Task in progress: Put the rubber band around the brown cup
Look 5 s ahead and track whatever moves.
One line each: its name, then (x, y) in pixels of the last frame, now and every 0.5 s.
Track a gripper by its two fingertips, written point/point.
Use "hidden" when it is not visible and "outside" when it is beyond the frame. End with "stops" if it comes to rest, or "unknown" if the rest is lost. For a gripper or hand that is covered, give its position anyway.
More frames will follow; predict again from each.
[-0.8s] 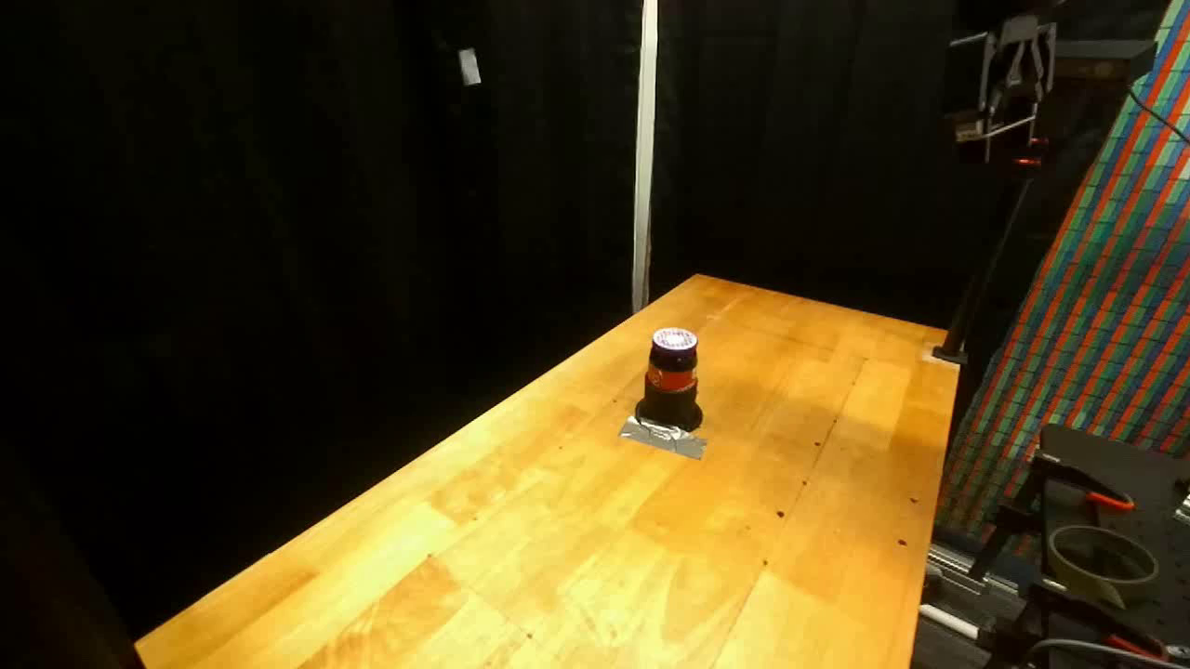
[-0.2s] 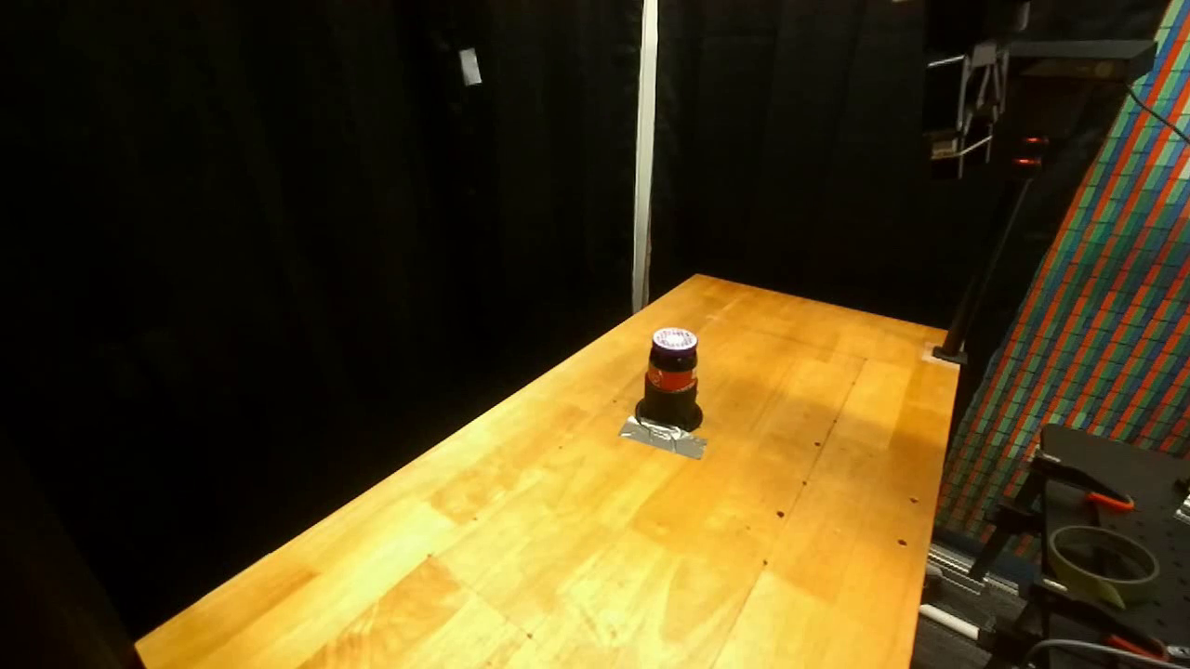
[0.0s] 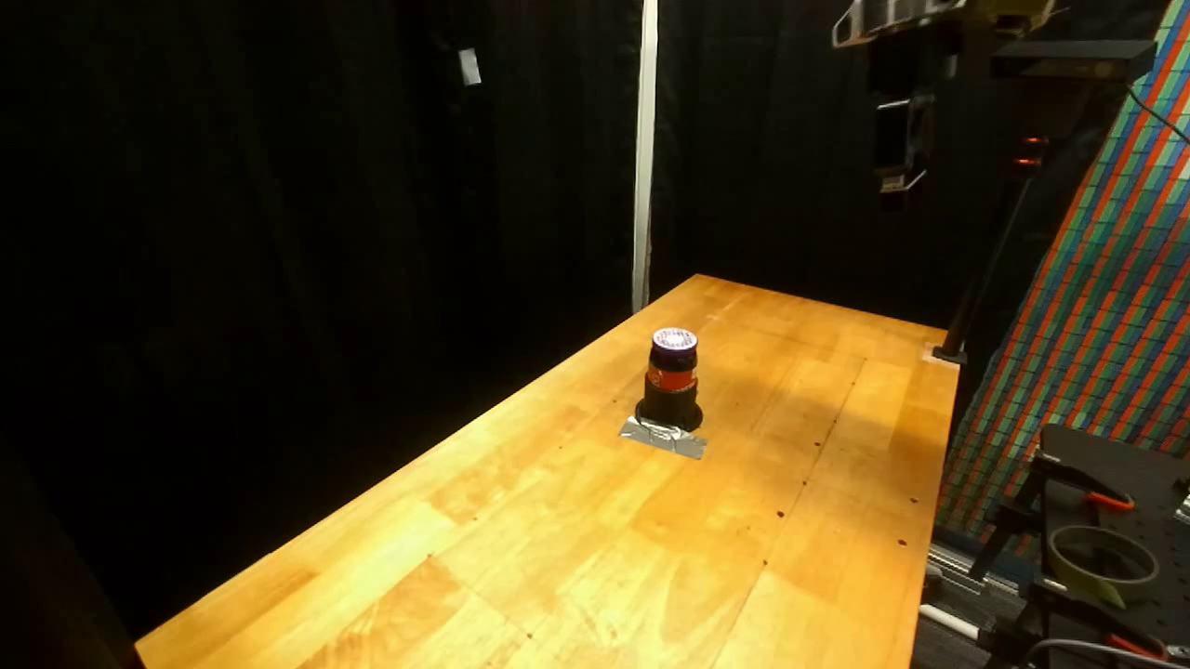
thin rubber band: (904, 182) (764, 270) (681, 308) (646, 323) (657, 339) (673, 348) (678, 351) (683, 355) (686, 354) (695, 356) (703, 358)
gripper: (911, 195)/(895, 210) (772, 276)/(764, 294) (692, 312)/(680, 330) (658, 324)/(643, 343) (668, 341)/(654, 360) (688, 348)/(678, 369) (711, 343)/(703, 366) (715, 351)/(709, 369) (716, 352)/(714, 356) (732, 357)/(731, 362) (751, 363)/(752, 369)

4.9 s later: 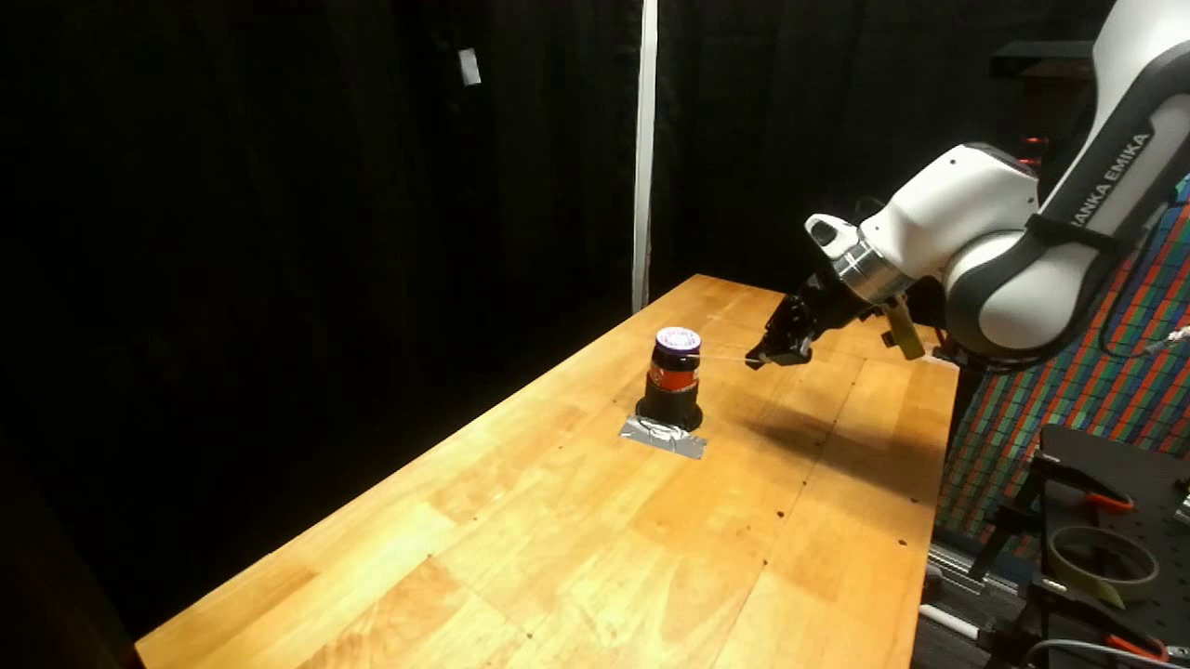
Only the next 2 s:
thin rubber band: (703, 359) (703, 356) (695, 357) (684, 360) (673, 362)
gripper: (749, 361)/(749, 366) (747, 352)/(747, 357) (736, 336)/(735, 341) (739, 323)/(736, 335) (795, 290)/(784, 321)

